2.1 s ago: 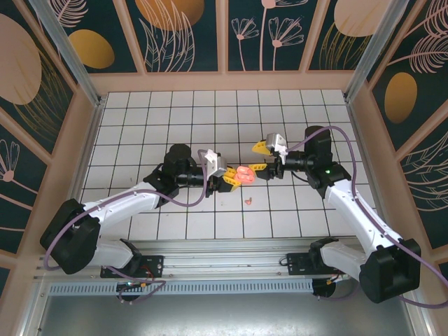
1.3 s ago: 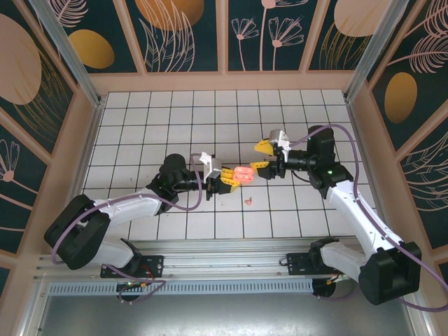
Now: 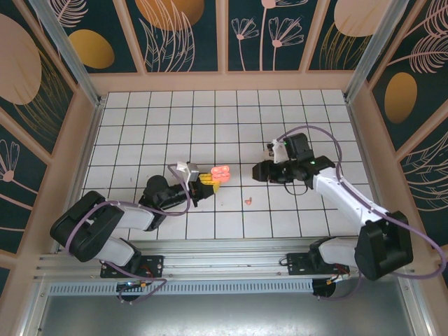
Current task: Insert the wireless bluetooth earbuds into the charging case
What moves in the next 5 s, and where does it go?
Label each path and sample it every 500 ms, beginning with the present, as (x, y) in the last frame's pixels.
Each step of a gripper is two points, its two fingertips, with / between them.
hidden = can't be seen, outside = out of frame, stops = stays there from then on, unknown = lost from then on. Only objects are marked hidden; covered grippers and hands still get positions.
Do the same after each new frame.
robot's right gripper: (253, 175)/(262, 176) (244, 190)/(254, 191) (237, 195)/(247, 195) (240, 197)/(249, 197) (246, 202)/(256, 201) (243, 194)/(253, 193) (245, 200)/(255, 199) (247, 203)/(256, 202) (249, 210)/(258, 210) (248, 205)/(257, 204) (248, 206)/(257, 205)

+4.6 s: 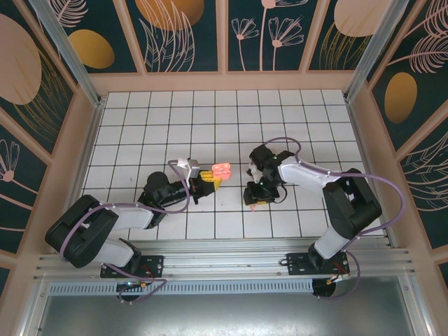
pink earbud: (252, 207) (252, 208) (252, 208) (253, 208) (253, 207) (253, 207) (253, 207) (253, 207) (254, 207) (254, 206) (248, 192)
robot's right gripper: (248, 204)/(257, 203) (248, 206)/(256, 205) (249, 206)/(255, 205) (250, 205)/(255, 205) (246, 198)/(251, 198) (245, 192)/(249, 193) (247, 194)/(252, 195) (251, 202)/(259, 202) (249, 206)/(256, 205) (252, 205)/(256, 205) (246, 183)/(250, 183)

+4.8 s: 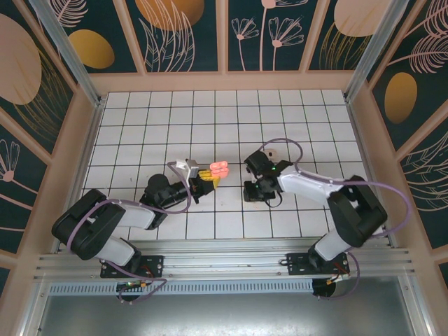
pink earbud: (253, 203) (241, 174) (234, 163) (231, 164) (227, 162) (227, 162) (229, 162) (230, 161) (231, 160) (230, 161) (227, 163)
robot's right gripper: (248, 198)/(253, 198) (242, 163)/(245, 163) (236, 158)/(239, 158) (232, 158)/(234, 158) (229, 160)/(232, 160) (229, 160)/(232, 160) (229, 162)/(234, 162) (238, 153)/(245, 152) (234, 156)/(238, 156) (232, 159)/(235, 159) (229, 162)/(231, 162)

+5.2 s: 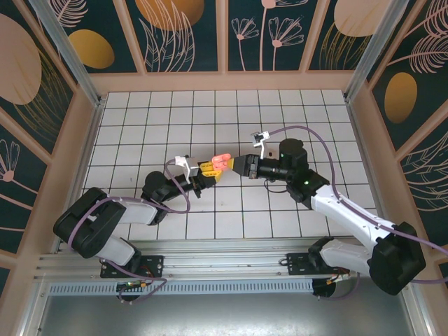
pink charging case: (222, 162) (221, 161) (220, 159) (220, 160) (218, 157) (215, 153) (201, 147) (176, 141) (165, 143) stops
pink earbud: (226, 164) (224, 162) (221, 160) (220, 160) (215, 165) (209, 173) (205, 177) stops
robot's left gripper: (220, 167)/(221, 170) (219, 166)/(221, 169) (219, 164)/(221, 167) (220, 165)/(222, 168) (221, 164)/(222, 167) (219, 161)/(221, 164) (201, 150)/(202, 152) (175, 146)/(177, 147) (166, 150)/(168, 150) (167, 152)/(169, 152) (169, 151)/(171, 151)
robot's right gripper: (228, 163)/(230, 163) (226, 161)/(229, 161) (222, 158)/(226, 158) (221, 156)/(225, 155) (223, 159)/(227, 158) (225, 155)/(230, 154) (224, 151)/(229, 150) (206, 155)/(215, 155) (195, 172)/(205, 171) stops

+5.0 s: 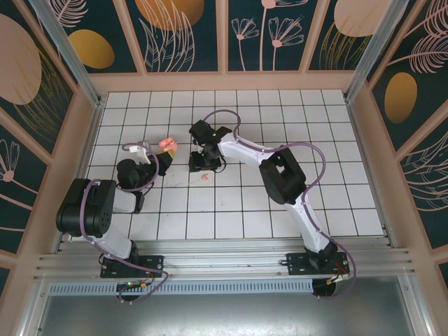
pink charging case: (168, 146) (169, 142) (169, 140) (168, 140) (168, 142) (168, 142) (167, 143) (170, 143) (182, 147) (193, 153) (195, 153)
pink earbud: (205, 177) (205, 177) (207, 180) (207, 180) (207, 181) (208, 181) (208, 181) (213, 185) hidden (198, 149) hidden
robot's left gripper: (169, 151)/(171, 151) (169, 147)/(171, 147) (169, 146)/(171, 146) (169, 146)/(171, 146) (168, 148)/(170, 148) (168, 149)/(170, 149) (168, 149)/(170, 149) (170, 149)/(172, 149) (180, 153)/(182, 154) (193, 159)/(194, 161) (194, 157)/(196, 160)
robot's right gripper: (195, 170)/(204, 169) (195, 174)/(205, 173) (200, 182)/(209, 180) (202, 174)/(211, 171) (201, 180)/(210, 177) (202, 179)/(210, 177) (204, 179)/(210, 177) (210, 182)/(215, 181) (210, 159)/(214, 159) (202, 140)/(206, 139) (191, 145)/(194, 142)

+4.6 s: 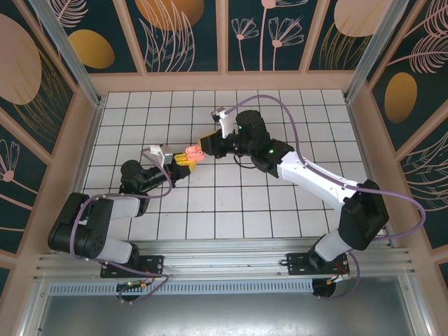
robot's right gripper: (199, 141)/(202, 139) (191, 145)/(194, 142) (187, 149)/(190, 146) (186, 151)/(189, 148) (186, 153)/(188, 149) (187, 155)/(189, 151) (188, 158)/(190, 153) (189, 159)/(190, 153) (188, 157)/(190, 149) (188, 155)/(191, 146) (188, 149)/(192, 140)

